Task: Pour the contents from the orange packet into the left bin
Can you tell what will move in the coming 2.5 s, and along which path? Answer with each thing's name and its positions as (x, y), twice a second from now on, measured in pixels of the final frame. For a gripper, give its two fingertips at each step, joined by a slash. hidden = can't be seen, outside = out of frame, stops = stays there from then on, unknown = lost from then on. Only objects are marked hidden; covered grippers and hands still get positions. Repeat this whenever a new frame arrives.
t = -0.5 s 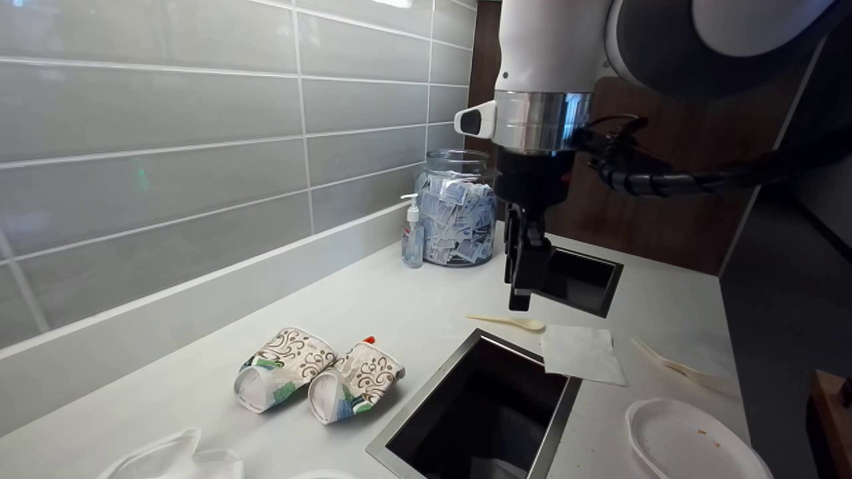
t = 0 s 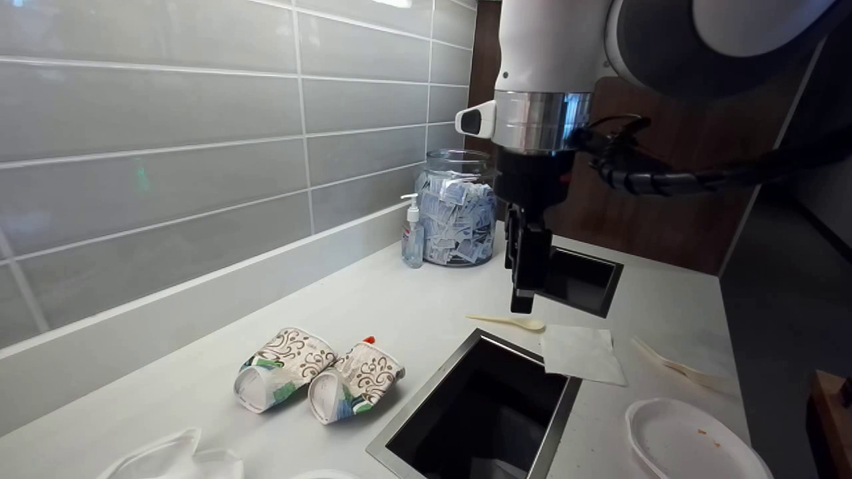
gripper: (512, 269)/(520, 309) (517, 269)/(515, 309) (531, 260)/(520, 297) (560, 242)/(550, 275) (585, 238)/(579, 270) (590, 235)/(586, 267)

